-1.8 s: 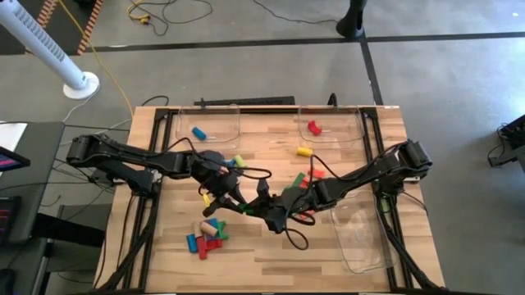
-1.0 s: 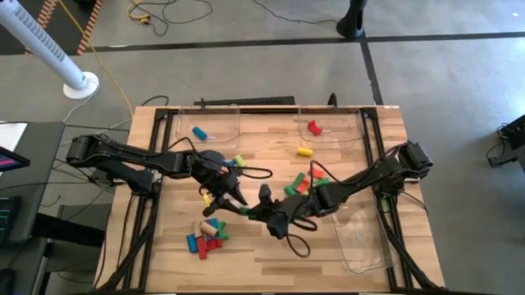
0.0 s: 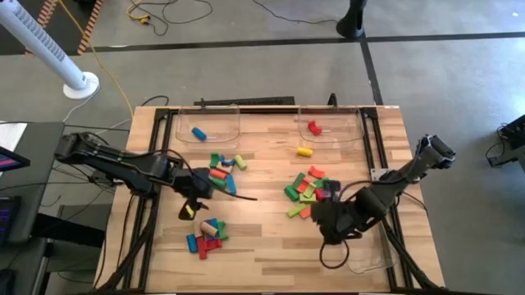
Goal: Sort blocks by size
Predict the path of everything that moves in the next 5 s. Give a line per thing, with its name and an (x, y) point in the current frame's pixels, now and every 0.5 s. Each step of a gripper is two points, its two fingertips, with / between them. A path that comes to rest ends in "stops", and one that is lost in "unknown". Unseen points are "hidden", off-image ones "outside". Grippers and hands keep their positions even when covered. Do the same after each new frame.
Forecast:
tan wooden cylinder: (208, 229) (208, 229) (208, 229) (208, 229) (208, 229) (208, 229) (208, 229) (211, 229) (212, 226) (212, 217) (214, 197)
robot's left gripper: (210, 198)/(207, 207) (198, 205)/(195, 213) (196, 212)/(194, 221) (197, 212)/(194, 221) (202, 222)/(198, 231) (204, 225)/(200, 234) (208, 221)/(204, 232) (211, 223)/(207, 232) (211, 222)/(208, 229) (212, 212)/(210, 220) (219, 198)/(217, 206)
robot's right gripper: (318, 215)/(318, 210) (343, 221)/(345, 215) (354, 231)/(356, 226) (352, 234)/(357, 223) (350, 229)/(355, 217) (337, 220)/(342, 208) (331, 218)/(335, 206) (326, 218)/(329, 205) (315, 221)/(316, 208) (296, 230)/(293, 214) (276, 226)/(273, 211)

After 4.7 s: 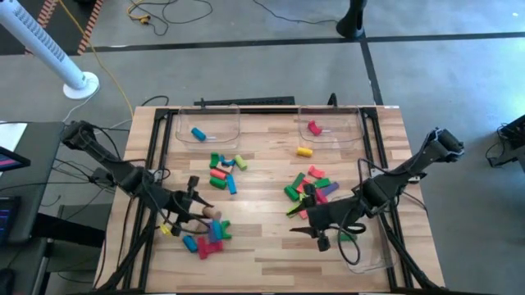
tan wooden cylinder: (212, 213) (215, 187) (218, 161) (214, 132) (213, 116) (214, 120) hidden hidden hidden (208, 121) (208, 121)
robot's left gripper: (214, 207)/(211, 215) (222, 187)/(220, 195) (225, 163)/(225, 171) (212, 124)/(215, 130) (211, 114)/(215, 119) (210, 123)/(213, 128) (209, 124)/(212, 129) (210, 122)/(214, 128) (215, 118)/(219, 124) (214, 133)/(216, 140) (213, 171)/(213, 179)
robot's right gripper: (289, 230)/(286, 215) (271, 218)/(268, 203) (261, 199)/(260, 184) (261, 200)/(261, 185) (262, 201)/(261, 185) (264, 204)/(263, 189) (264, 203)/(263, 188) (265, 203)/(264, 188) (268, 204)/(267, 190) (272, 210)/(270, 195) (275, 211)/(273, 196)

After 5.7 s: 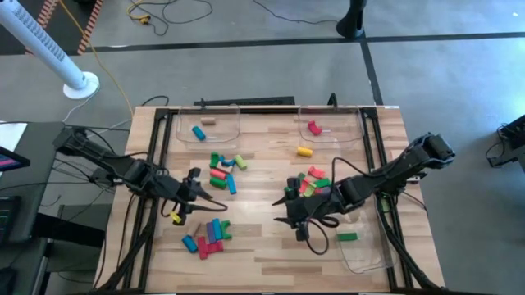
red-orange arch block: (304, 184) hidden hidden hidden hidden hidden hidden hidden hidden hidden (322, 131)
robot's right gripper: (274, 220)/(272, 206) (285, 200)/(287, 187) (299, 194)/(304, 182) (300, 192)/(304, 183) (300, 192)/(303, 184) (298, 190)/(299, 187) (296, 180)/(297, 177) (306, 150)/(308, 147) (318, 133)/(321, 130) (323, 129)/(326, 127) (327, 127)/(331, 125)

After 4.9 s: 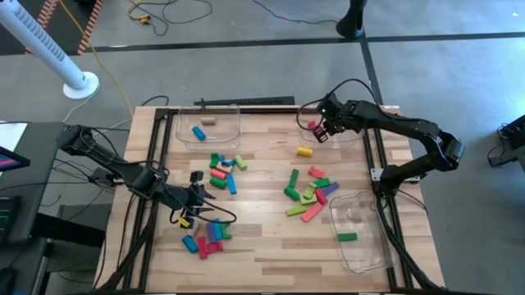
robot's left gripper: (216, 199)/(214, 208) (216, 199)/(214, 208) (215, 199)/(214, 208) (215, 199)/(214, 208) (215, 199)/(214, 208) (215, 199)/(214, 208) (215, 199)/(214, 208) (214, 198)/(213, 207) (213, 197)/(211, 205) (208, 217)/(204, 225) (211, 228)/(206, 235)
robot's right gripper: (328, 127)/(331, 125) (326, 135)/(329, 133) (323, 135)/(326, 133) (321, 138)/(324, 135) (317, 134)/(327, 128) (311, 136)/(319, 129) (301, 167)/(306, 156) (290, 198)/(292, 186) (273, 210)/(274, 197) (260, 221)/(259, 208) (259, 220)/(259, 208)

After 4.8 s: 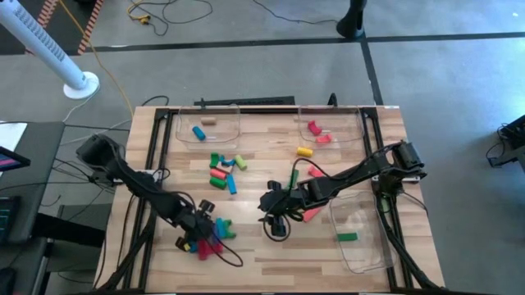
purple rectangular block: (213, 234) (217, 235) (217, 235) (216, 235) (216, 234) (211, 226) (207, 217) hidden hidden hidden hidden
robot's left gripper: (209, 228)/(204, 235) (212, 227)/(207, 234) (218, 232)/(212, 239) (220, 228)/(216, 236) (222, 229)/(218, 236) (216, 217)/(213, 225) (214, 203)/(212, 211) (209, 208)/(209, 216) (210, 203)/(211, 214) (210, 205)/(207, 215) (211, 202)/(210, 211)

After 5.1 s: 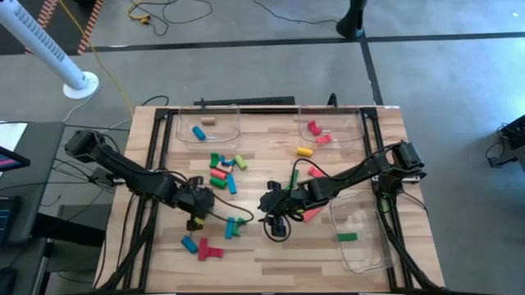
purple rectangular block: hidden hidden hidden hidden hidden (217, 215) (223, 219) (226, 219) (229, 223) (232, 224) (238, 228)
robot's left gripper: (208, 203)/(207, 212) (204, 208)/(206, 217) (198, 204)/(201, 213) (197, 207)/(198, 215) (199, 210)/(199, 215) (215, 212)/(215, 217) (222, 218)/(220, 223) (226, 219)/(223, 224) (231, 222)/(228, 227) (233, 223)/(230, 228) (238, 228)/(235, 232)
robot's right gripper: (259, 221)/(259, 208) (259, 221)/(259, 208) (260, 222)/(259, 209) (260, 222)/(259, 209) (260, 222)/(259, 209) (254, 225)/(251, 211) (245, 227)/(242, 213) (241, 230)/(237, 216) (240, 231)/(235, 217) (243, 233)/(237, 220) (243, 232)/(238, 221)

